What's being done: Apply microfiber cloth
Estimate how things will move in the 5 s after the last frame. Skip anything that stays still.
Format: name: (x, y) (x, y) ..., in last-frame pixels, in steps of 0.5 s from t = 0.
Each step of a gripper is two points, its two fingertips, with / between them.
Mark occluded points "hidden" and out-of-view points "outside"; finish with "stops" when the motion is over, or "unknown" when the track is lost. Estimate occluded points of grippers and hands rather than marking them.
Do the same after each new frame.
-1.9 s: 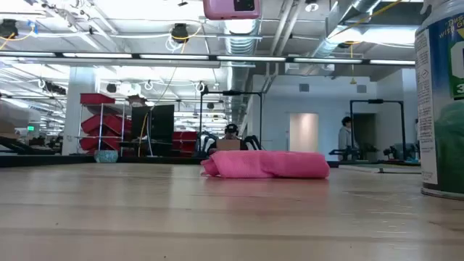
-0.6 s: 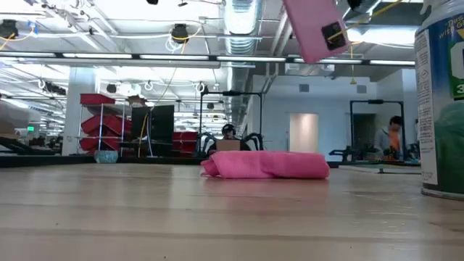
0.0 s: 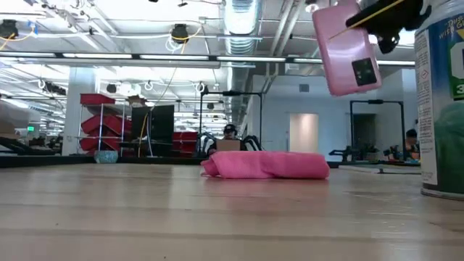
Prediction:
pink smartphone: (347, 49) (349, 52) (352, 56) (355, 59) (354, 98) (356, 121) (358, 126) (358, 125) (360, 115) (363, 99) (366, 82)
left gripper: outside outside outside (127, 1)/(124, 0) (128, 12)/(126, 13) (129, 22)/(126, 24) (128, 26)/(125, 28) (128, 26)/(125, 28) outside outside outside
right gripper: (346, 23)/(349, 25) (350, 27)/(353, 29) (354, 30)/(357, 33) (358, 34)/(361, 36) (354, 73)/(357, 75) (353, 96)/(356, 97) (354, 100)/(357, 102) (354, 100)/(357, 102) (355, 90)/(358, 92) (358, 74)/(361, 75) (361, 58)/(363, 59)

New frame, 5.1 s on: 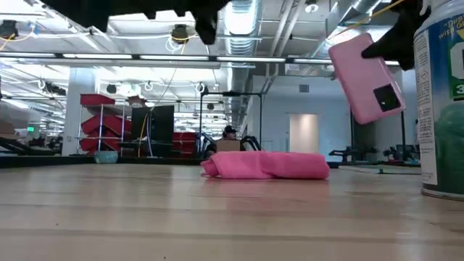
pink smartphone: (366, 78) (384, 87) (401, 95) (423, 92) (419, 78) (380, 75) (380, 75) (380, 75) (382, 78) stops
green air duster can: (447, 100) (447, 100) (447, 100) (446, 100) (440, 100) (433, 101) (433, 101) (433, 101) (438, 101) (433, 101) (433, 101)
left gripper: outside outside outside outside outside outside outside (307, 28)/(304, 33) (316, 0)/(310, 2) outside outside
right gripper: (361, 54)/(364, 56) (380, 63)/(383, 64) (399, 71)/(402, 72) (423, 70)/(425, 71) (417, 54)/(420, 55) (378, 48)/(381, 50) (376, 46)/(379, 48) (376, 46)/(379, 49) (379, 49)/(382, 51) stops

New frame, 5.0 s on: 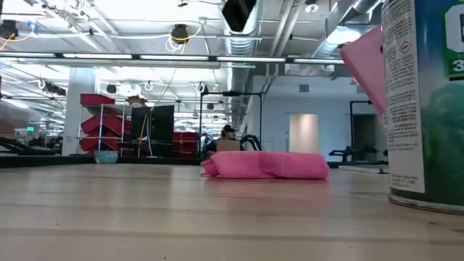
pink smartphone: (384, 78) (384, 78) (384, 78) (384, 78) (372, 81) (368, 82) (364, 83) stops
green air duster can: (433, 101) (433, 101) (426, 101) (421, 101) stops
left gripper: outside outside (302, 12)/(299, 19) (306, 13)/(302, 19) outside outside (304, 28)/(301, 33) outside outside outside outside
right gripper: (381, 49)/(384, 51) (381, 49)/(384, 51) (381, 49)/(384, 51) (381, 49)/(384, 51) (369, 55)/(372, 57) (365, 57)/(368, 59) (361, 58)/(364, 60) stops

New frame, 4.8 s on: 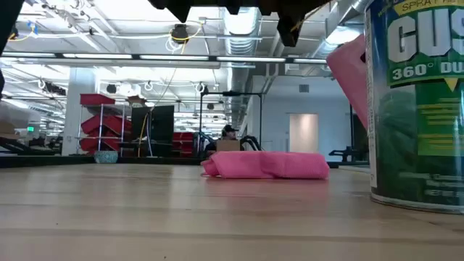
pink smartphone: (363, 82) (363, 82) (362, 81) (347, 83) (332, 86) (318, 83) (306, 86) (299, 92) stops
green air duster can: (420, 101) (413, 100) stops
right gripper: (360, 58)/(363, 59) (360, 58)/(363, 59) (360, 57)/(363, 59) (346, 61)/(349, 62) (332, 65)/(335, 66) (321, 63)/(324, 65) (310, 66)/(313, 68) (302, 72)/(305, 74) stops

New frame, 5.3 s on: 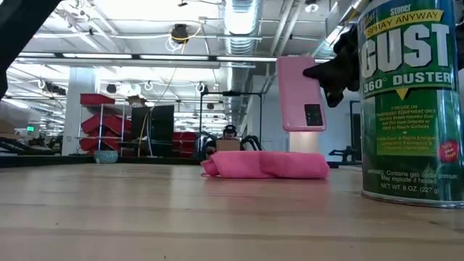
pink smartphone: (301, 94) (302, 101) (304, 103) (305, 102) (305, 102) (305, 104) (306, 106) (306, 108) (307, 110) (315, 103) (324, 96)
right gripper: (303, 73)/(306, 74) (303, 80)/(306, 81) (306, 81)/(309, 83) (306, 81)/(309, 82) (306, 80)/(309, 82) (306, 82)/(309, 83) (306, 84)/(309, 85) (306, 86)/(309, 87) (306, 88)/(309, 89) (315, 80)/(318, 82) (324, 73)/(327, 75)

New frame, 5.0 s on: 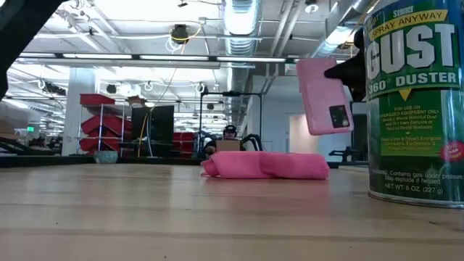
pink smartphone: (324, 96) (324, 96) (325, 96) (326, 95) (328, 93) (329, 92) (330, 92) (330, 89) (324, 90) (297, 76) (273, 50)
pink microfiber cloth: (265, 165) (265, 165) (246, 165) (241, 165) (241, 165) (241, 165) (239, 165) (240, 165) (248, 93) (259, 34) (264, 31)
left gripper: outside outside (377, 11)/(368, 17) (336, 54)/(331, 57) (285, 107)/(284, 106) (243, 152)/(246, 148) (236, 163)/(242, 160) (234, 166)/(240, 163) (239, 83)/(244, 81) (253, 20)/(258, 18) (265, 28)/(268, 24)
right gripper: (324, 73)/(327, 75) (324, 73)/(327, 75) (324, 73)/(327, 75) (325, 72)/(328, 73) (327, 70)/(330, 72) (329, 69)/(332, 70) (330, 68)/(333, 70) (330, 65)/(333, 66) (325, 68)/(327, 69) (301, 56)/(304, 58) (280, 28)/(283, 30)

